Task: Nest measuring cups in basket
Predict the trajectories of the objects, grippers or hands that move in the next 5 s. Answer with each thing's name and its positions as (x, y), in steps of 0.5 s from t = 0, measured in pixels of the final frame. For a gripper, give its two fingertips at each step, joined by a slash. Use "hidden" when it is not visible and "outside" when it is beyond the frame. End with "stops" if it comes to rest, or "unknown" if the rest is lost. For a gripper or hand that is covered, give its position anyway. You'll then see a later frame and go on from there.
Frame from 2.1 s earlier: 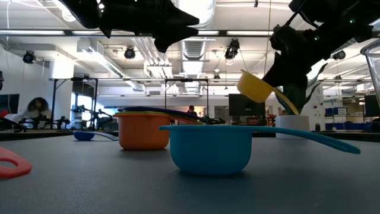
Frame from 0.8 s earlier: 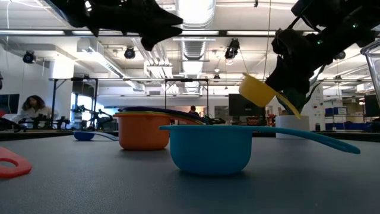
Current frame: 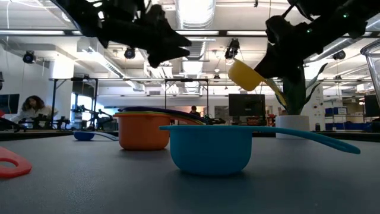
yellow measuring cup: (252, 78) (235, 91) (235, 90) (239, 86) (250, 86) (251, 90) (249, 87) (246, 83) (245, 80) (239, 78) (220, 80)
robot's left gripper: (189, 52)/(190, 44) (209, 70)/(210, 62) (209, 78)/(212, 71) (205, 77)/(208, 69) (191, 61)/(193, 51) (189, 66)/(190, 56) (190, 63)/(190, 53) (189, 65)/(190, 54) (189, 66)/(189, 55) (189, 66)/(191, 56) (195, 61)/(200, 48)
robot's right gripper: (253, 69)/(253, 69) (239, 80)/(239, 80) (237, 78)/(237, 78) (243, 79)/(243, 79) (252, 71)/(253, 71) (256, 82)/(256, 82) (252, 77)/(252, 77) (250, 74)/(250, 74) (250, 74)/(250, 74) (247, 66)/(247, 66) (229, 71)/(229, 71)

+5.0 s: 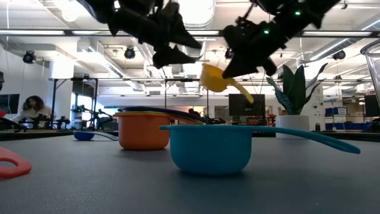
yellow measuring cup: (220, 80) (205, 79) (192, 77) (178, 68) (155, 62) (156, 85) (157, 105) (159, 113) stops
orange measuring cup: (148, 130) (148, 130) (148, 130) (148, 130) (148, 130) (152, 130) (156, 129) stops
robot's left gripper: (195, 61)/(200, 48) (186, 75)/(192, 65) (184, 77)/(186, 74) (173, 78)/(173, 78) (148, 78)/(148, 78) (142, 101)/(142, 101) (143, 110)/(146, 107) (137, 75)/(142, 62) (4, 76)/outside outside (99, 57)/(60, 40)
robot's right gripper: (229, 71)/(229, 71) (210, 68)/(210, 68) (203, 65)/(203, 65) (205, 58)/(208, 60) (227, 32)/(233, 36) (232, 34)/(238, 38) (233, 34)/(239, 38) (234, 32)/(240, 37) (238, 25)/(242, 31) stops

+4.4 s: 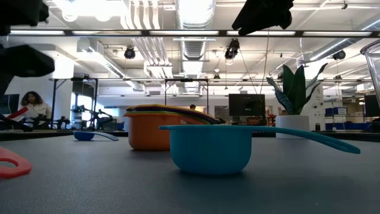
teal measuring cup: (226, 147) (226, 147) (226, 147) (226, 147) (226, 147) (226, 147) (226, 147) (226, 147) (226, 147) (218, 143) (204, 78)
robot's left gripper: outside (81, 57)/(36, 38) (127, 49)/(97, 34) outside outside outside outside outside outside outside outside
robot's right gripper: (238, 25)/(242, 31) (238, 25)/(242, 31) (240, 17)/(243, 26) (237, 40)/(234, 54) (255, 50)/(242, 81) (264, 61)/(248, 94) (257, 41)/(241, 78) (271, 107)/(250, 120) (278, 119)/(259, 128) (272, 121)/(263, 125) (251, 59)/(245, 69)

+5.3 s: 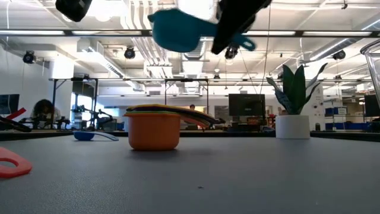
teal measuring cup: (188, 31) (167, 70) (164, 89) (161, 107) (161, 111) stops
robot's left gripper: outside (98, 3)/outside (98, 12)/outside (90, 16)/outside (19, 76)/outside outside outside outside outside outside outside
robot's right gripper: (223, 35)/(221, 43) (195, 68)/(193, 72) (196, 92)/(193, 94) (198, 88)/(194, 91) (216, 51)/(212, 59) (226, 24)/(221, 36) stops

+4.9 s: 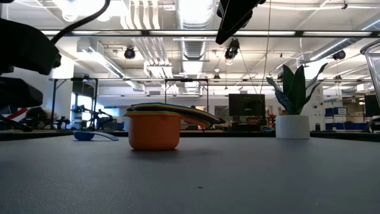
red measuring cup: hidden (40, 36) (92, 35) (141, 57) (161, 90) (161, 99) (164, 107) stops
robot's left gripper: outside outside (110, 50)/(110, 50) (143, 88)/(143, 88) (156, 106)/(156, 106) (153, 110)/(155, 104) (147, 102)/(147, 92) (102, 103)/(102, 103) (85, 127)/(85, 130) (89, 134)/(90, 136) (105, 95)/(105, 95)
robot's right gripper: (226, 25)/(222, 37) (230, 27)/(225, 38) (230, 4)/(224, 18) (239, 2)/(234, 17) (248, 4)/(243, 20) (248, 6)/(243, 22) (248, 6)/(243, 22) (247, 7)/(242, 22) (249, 5)/(243, 21) (251, 6)/(245, 21) (250, 22)/(246, 33)

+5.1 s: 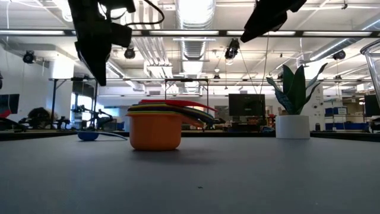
small blue measuring cup: (94, 136) (94, 136) (94, 136) (96, 132) (96, 134) (98, 115) (115, 75) (139, 53) (157, 53) (162, 54) (165, 73)
robot's left gripper: (104, 87)/(104, 87) (99, 103)/(99, 103) (94, 123)/(92, 123) (89, 137)/(88, 138) (90, 134)/(90, 134) (93, 115)/(93, 115) (109, 79)/(109, 79) (131, 61)/(131, 61) (149, 66)/(149, 66) (153, 62)/(153, 62) (156, 77)/(156, 77)

